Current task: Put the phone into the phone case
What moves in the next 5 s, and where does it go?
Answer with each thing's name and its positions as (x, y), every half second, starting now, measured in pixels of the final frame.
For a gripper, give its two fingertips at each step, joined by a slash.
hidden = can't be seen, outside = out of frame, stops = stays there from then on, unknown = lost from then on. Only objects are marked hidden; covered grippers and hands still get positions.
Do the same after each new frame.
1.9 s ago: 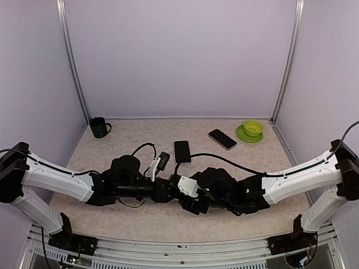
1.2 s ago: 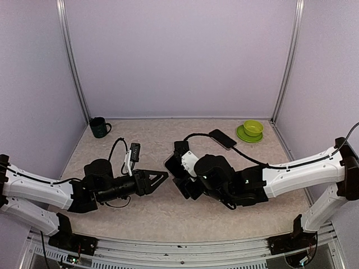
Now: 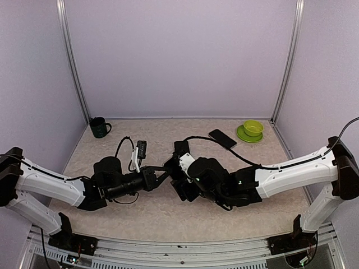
black phone in clear case: (180, 174) (181, 174) (180, 184) (179, 194) (179, 197) (179, 196) (180, 192) (189, 171) (192, 163) stops
robot's left gripper: (169, 170)/(171, 170) (170, 170)/(171, 170) (166, 174)/(167, 174) (167, 184)/(168, 184) (167, 187)/(167, 188) (167, 188)/(167, 190) (163, 174)/(169, 178) (160, 173)/(169, 174) (168, 176)/(175, 176) (176, 176)/(180, 176) (183, 173)/(183, 173)
robot's right gripper: (172, 183)/(190, 170) (171, 185)/(190, 171) (182, 176)/(199, 161) (188, 185)/(196, 169) (185, 202)/(189, 191) (186, 202)/(186, 201) (185, 193)/(186, 192) (192, 173)/(193, 173) (198, 165)/(199, 165) (199, 163)/(199, 164) (197, 166)/(197, 166)

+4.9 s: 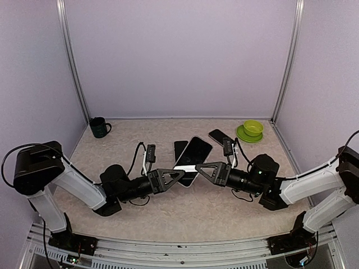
black phone in clear case: (192, 161) (192, 160) (178, 154) (159, 142) (149, 138) (140, 140) (139, 143) (138, 143) (138, 146) stops
robot's left gripper: (182, 173)/(183, 173) (182, 171)/(182, 171) (167, 164)/(168, 163) (149, 149)/(151, 148) (140, 142)/(141, 142) (133, 143)/(134, 143) (132, 143)/(133, 143) (130, 145)/(133, 144) (127, 146)/(130, 145) (127, 142)/(140, 141) (125, 147)/(143, 152)
robot's right gripper: (197, 166)/(197, 166) (197, 164)/(197, 164) (201, 162)/(207, 163) (213, 155)/(225, 154) (217, 156)/(230, 153) (221, 154)/(234, 150) (220, 157)/(233, 153) (219, 158)/(232, 155) stops

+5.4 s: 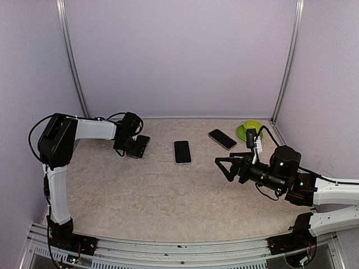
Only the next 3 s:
robot's left gripper: (123, 148)/(141, 154) (121, 147)/(138, 153) (122, 146)/(141, 151) (121, 140)/(143, 142) (106, 140)/(127, 139) (89, 140)/(110, 138) (83, 142)/(103, 141)
robot's right gripper: (217, 159)/(231, 155) (217, 158)/(231, 154) (218, 161)/(234, 155) (220, 157)/(240, 150) (243, 146)/(264, 143) (250, 145)/(271, 143) (252, 144)/(274, 142)

